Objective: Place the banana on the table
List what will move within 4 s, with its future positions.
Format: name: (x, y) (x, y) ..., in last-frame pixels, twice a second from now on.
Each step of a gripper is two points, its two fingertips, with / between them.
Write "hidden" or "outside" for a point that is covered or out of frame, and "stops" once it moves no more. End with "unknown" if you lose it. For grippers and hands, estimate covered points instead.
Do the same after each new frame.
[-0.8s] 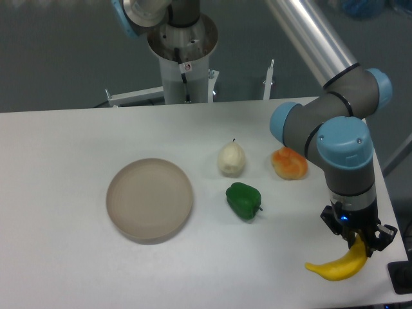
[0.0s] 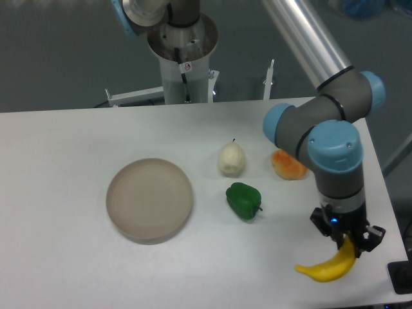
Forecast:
yellow banana: (336, 263) (297, 270) (267, 271) (252, 259) (236, 250) (233, 247) stops
gripper: (360, 248)/(343, 242) (307, 255)/(291, 252) (287, 263)/(273, 257) (267, 265)/(258, 254) (248, 254)/(240, 243) (245, 251)/(236, 239) (244, 252)/(235, 239) (259, 259)/(235, 234) (305, 264)/(269, 246)

